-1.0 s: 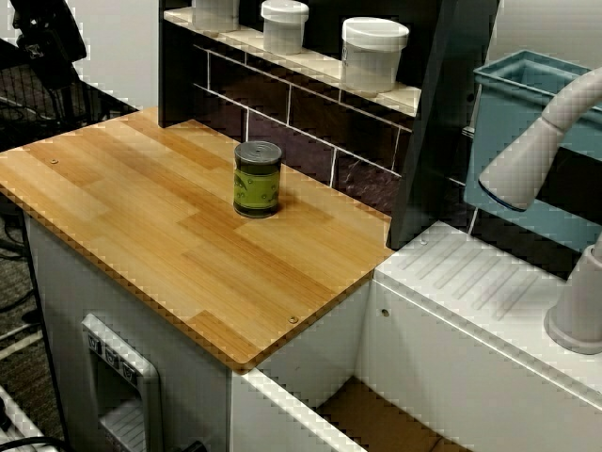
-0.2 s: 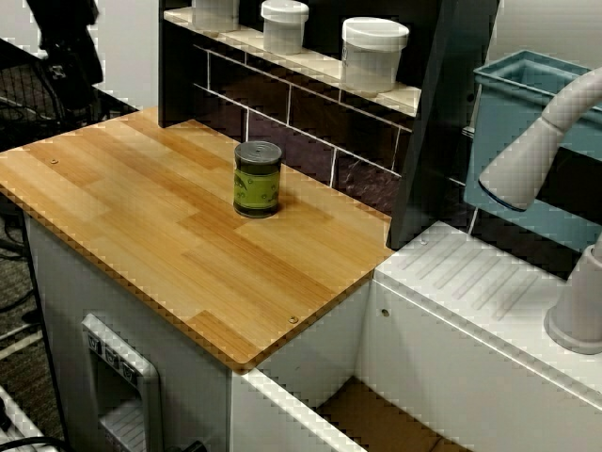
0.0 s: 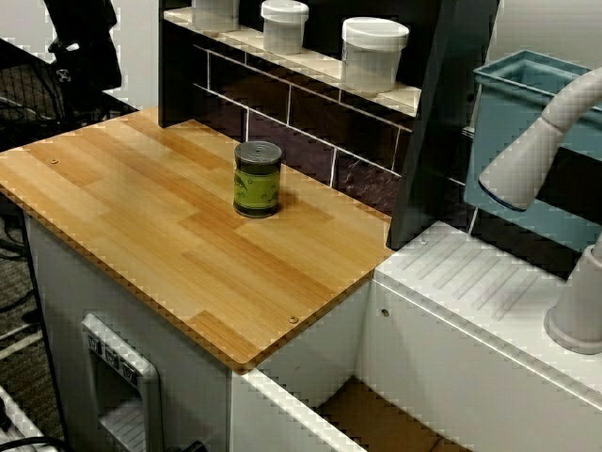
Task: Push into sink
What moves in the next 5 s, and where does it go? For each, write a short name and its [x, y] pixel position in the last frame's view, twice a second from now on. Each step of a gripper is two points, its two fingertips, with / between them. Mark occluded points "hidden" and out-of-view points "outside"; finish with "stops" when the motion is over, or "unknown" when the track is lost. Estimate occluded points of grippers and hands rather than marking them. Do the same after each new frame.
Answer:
green-labelled tin can: [257, 180] [257, 180] [257, 180] [257, 180] [257, 180] [275, 189] [298, 198] [298, 199] [299, 199] [301, 201] [304, 202]
black robot gripper: [88, 111]/[110, 88] [117, 122]/[141, 100] [156, 138]/[179, 117] [191, 158]/[212, 137] [205, 183]/[226, 163] [223, 198]/[245, 177] [238, 209]/[260, 188] [228, 193]/[250, 173] [230, 181]/[252, 162] [248, 192]/[270, 173] [267, 203]/[288, 185]

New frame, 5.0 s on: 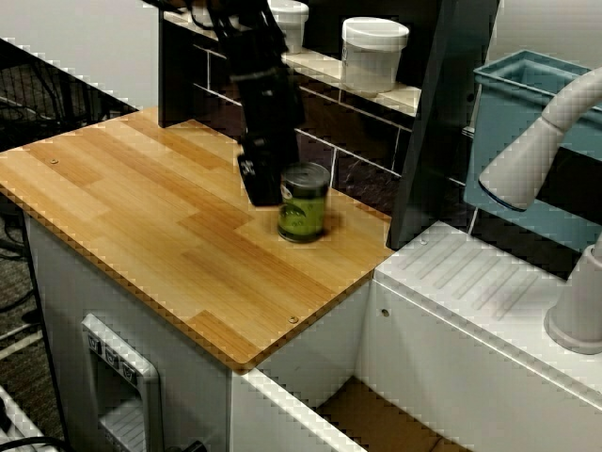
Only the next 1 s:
green-labelled tin can: [304, 202] [338, 251] [378, 365]
black robot gripper: [267, 203]/[288, 185] [296, 257]/[324, 240] [314, 282]/[344, 266]

